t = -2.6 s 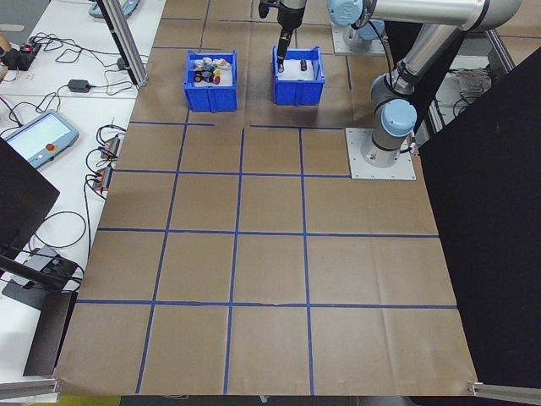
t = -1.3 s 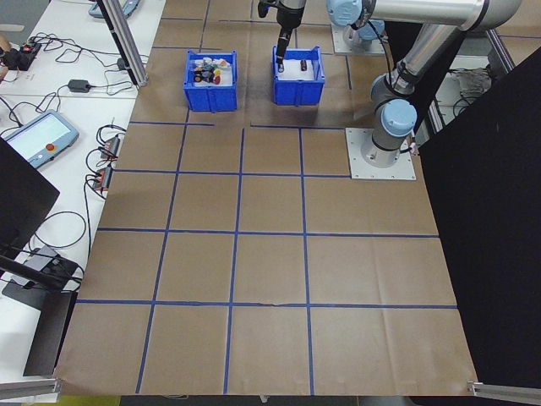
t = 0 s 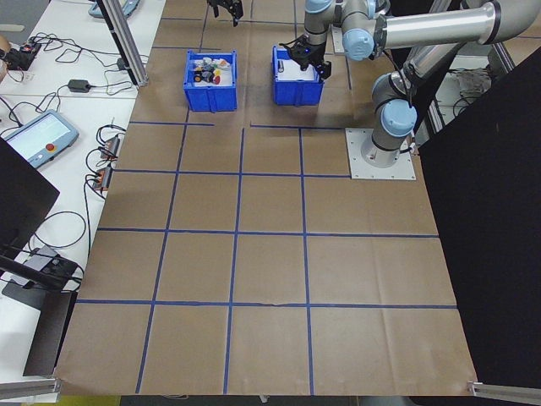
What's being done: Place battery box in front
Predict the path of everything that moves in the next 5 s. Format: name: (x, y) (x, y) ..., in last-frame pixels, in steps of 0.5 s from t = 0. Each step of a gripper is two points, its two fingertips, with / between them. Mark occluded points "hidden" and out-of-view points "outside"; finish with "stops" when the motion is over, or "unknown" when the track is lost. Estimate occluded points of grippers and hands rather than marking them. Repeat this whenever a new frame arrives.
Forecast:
blue bin with colorful buttons: (211, 80) (211, 80) (211, 80) (210, 80) (204, 74) (199, 68) (191, 36) (204, 18) (225, 8) (241, 2) (252, 1)
blue battery bin with white liner: (298, 76) (298, 76) (298, 76) (298, 76) (298, 76) (298, 76) (297, 75) (281, 77) (261, 80) (244, 80) (232, 78)
left gripper: (216, 17)/(235, 26) (218, 37)/(238, 44) (220, 57)/(241, 62) (221, 73)/(242, 76) (219, 66)/(234, 68) (218, 59)/(225, 60) (210, 27)/(216, 28) outside outside outside outside
right gripper: (303, 70)/(321, 83) (306, 68)/(327, 78) (310, 67)/(332, 72) (313, 65)/(336, 68) (312, 67)/(331, 70) (310, 69)/(325, 72) (312, 68)/(320, 70) (299, 71)/(305, 72) (280, 75)/(286, 76) (263, 76)/(269, 77) (250, 73)/(256, 74)

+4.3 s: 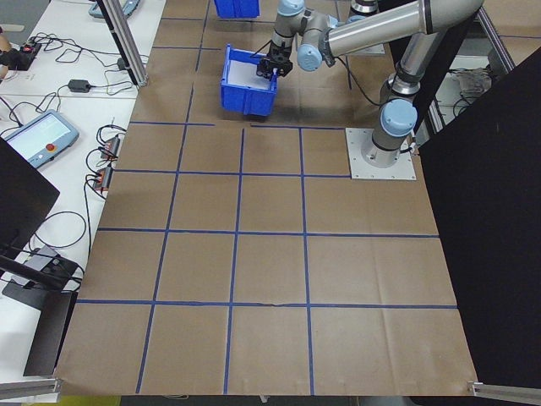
blue bin with colorful buttons: (237, 2) (247, 1) (258, 1) (268, 1) (270, 1) (276, 2) (279, 16) (280, 33) (281, 45) (282, 54) (282, 63)
blue battery bin with white liner: (249, 81) (237, 79) (225, 76) (214, 75) stops
left gripper: outside outside outside outside outside outside outside (299, 31)/(304, 31) (300, 36)/(305, 36) (301, 45)/(306, 45) (302, 54)/(307, 54)
right gripper: (269, 77)/(275, 79) (256, 74)/(262, 75) (243, 71)/(249, 72) (231, 69)/(237, 70) (231, 70)/(237, 71) (229, 67)/(244, 68) (233, 66)/(243, 60) (238, 65)/(241, 50) (239, 64)/(240, 46) stops

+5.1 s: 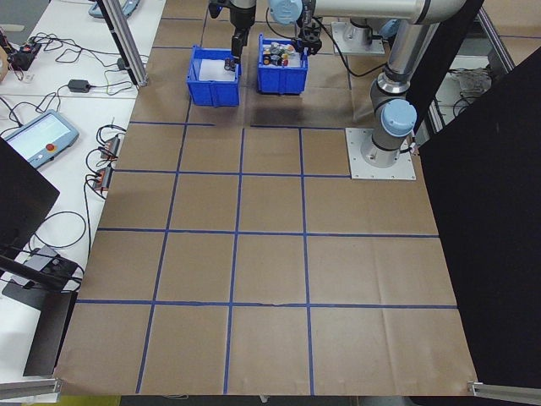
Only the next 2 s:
left gripper: (302, 57)/(307, 57) (299, 48)/(309, 47) (296, 40)/(311, 38) outside outside

